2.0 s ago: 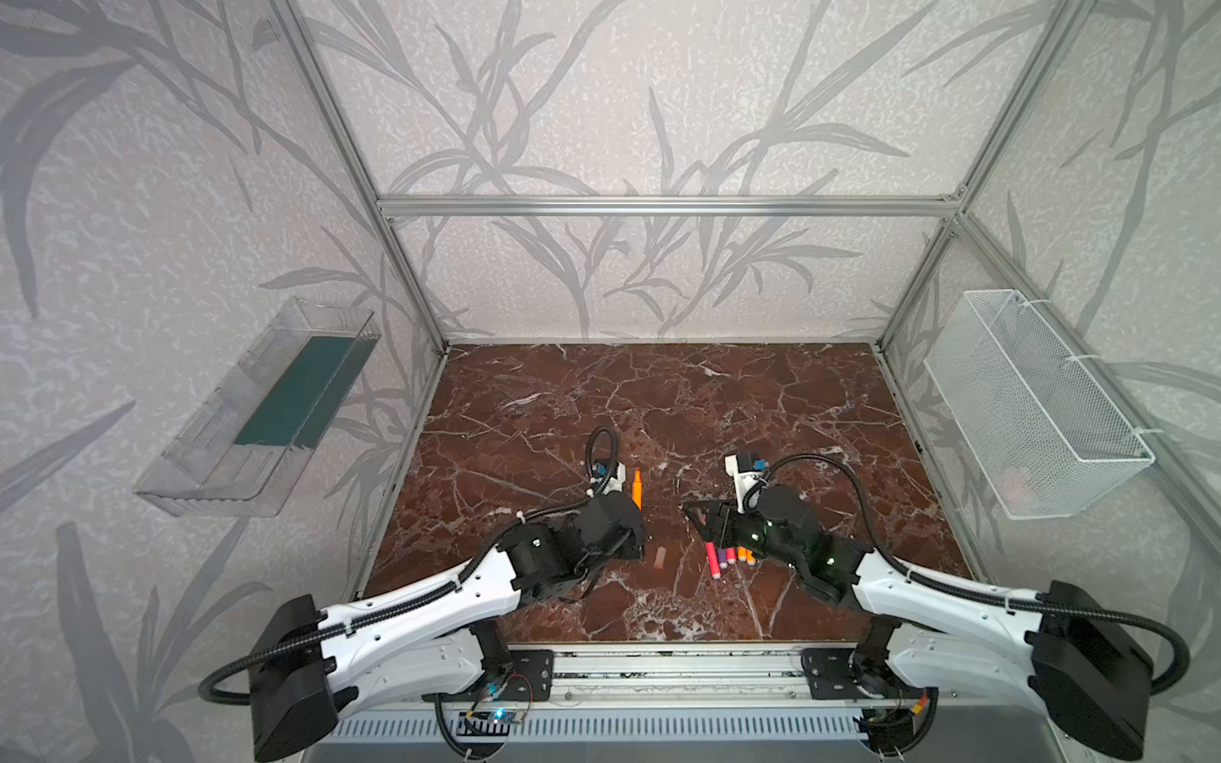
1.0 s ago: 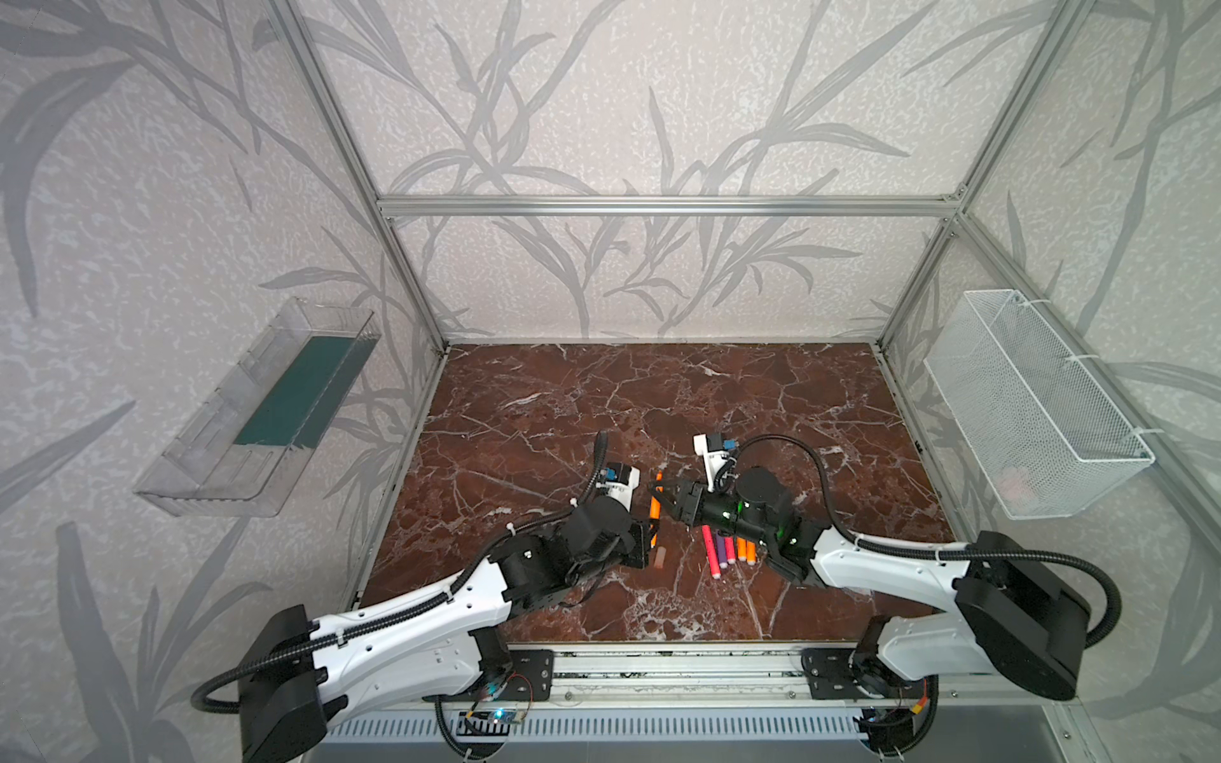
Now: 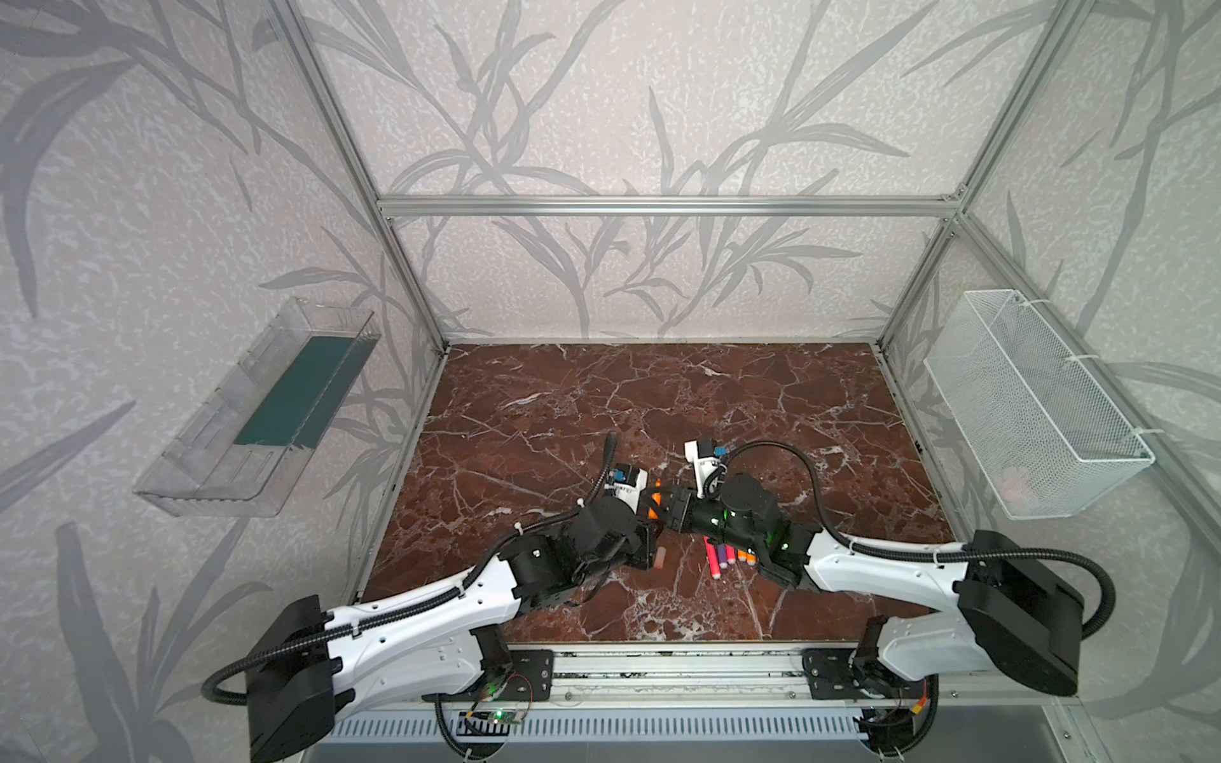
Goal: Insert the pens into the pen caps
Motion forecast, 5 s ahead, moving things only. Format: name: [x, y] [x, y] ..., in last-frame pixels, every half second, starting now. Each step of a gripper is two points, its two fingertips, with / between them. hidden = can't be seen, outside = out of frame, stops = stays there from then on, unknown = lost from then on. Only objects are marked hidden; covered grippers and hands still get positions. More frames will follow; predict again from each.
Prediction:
orange pen: [653, 513] [618, 511] [589, 511] [587, 512] [585, 513] [595, 518] [613, 526] [629, 532] [638, 528] [646, 525] [653, 523]
left gripper: [647, 526]/[658, 530] [612, 523]/[626, 523] [583, 521]/[596, 519] [581, 522]/[594, 520] [579, 522]/[592, 520] [589, 528]/[602, 527] [607, 538]/[621, 539] [624, 545]/[637, 547] [633, 540]/[646, 544] [642, 536]/[655, 540] [649, 532]/[662, 538]
right gripper: [651, 492]/[654, 505] [656, 516]/[661, 529] [655, 547]/[660, 559] [652, 549]/[661, 559] [650, 552]/[662, 559] [656, 540]/[667, 547] [668, 519]/[676, 527] [676, 500]/[682, 509] [670, 489]/[675, 499] [665, 479]/[669, 489] [659, 470]/[663, 480]

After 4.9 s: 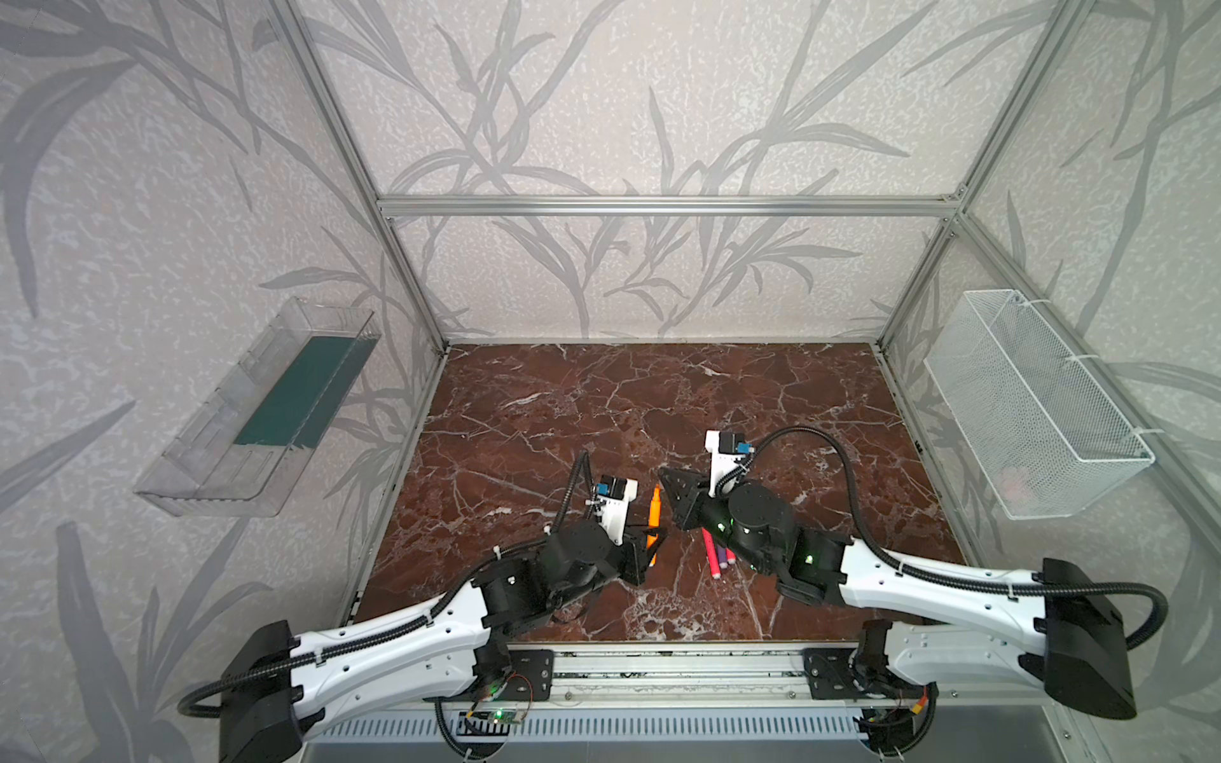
right gripper: [660, 471]/[664, 481] [656, 467]/[660, 477] [653, 469]/[656, 479] [652, 476]/[656, 486] [651, 483]/[656, 493] [651, 490]/[656, 500] [663, 499]/[661, 510] [654, 470]/[657, 489] [651, 469]/[656, 487] [658, 476]/[667, 491] [662, 472]/[673, 491]

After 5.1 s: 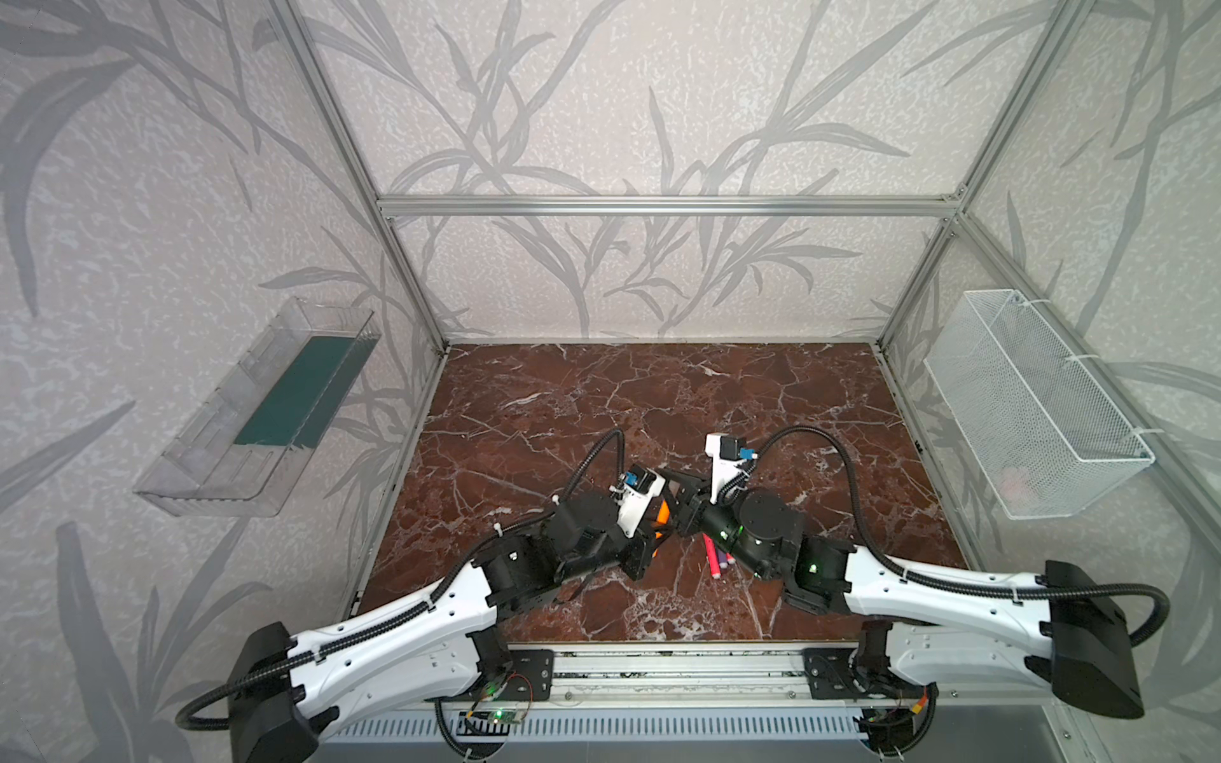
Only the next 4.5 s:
orange pen: [660, 519] [658, 526] [649, 526] [641, 481] hidden hidden hidden [679, 513] stops
translucent orange pen cap: [672, 488] [671, 496] [658, 494] [645, 450] hidden hidden hidden [683, 486] stops
left gripper: [651, 526]/[664, 534] [649, 534]/[662, 541] [639, 532]/[653, 540] [635, 490]/[649, 494] [672, 517]/[685, 521] [665, 497]/[679, 502] [658, 478]/[672, 483] [651, 458]/[666, 464] [553, 461]/[590, 461] [464, 462]/[521, 456]
right gripper: [662, 471]/[674, 490] [661, 479]/[672, 498] [656, 483]/[666, 500] [681, 496]/[685, 519] [775, 475]/[797, 477] [779, 469]/[804, 469] [783, 462]/[811, 462] stops

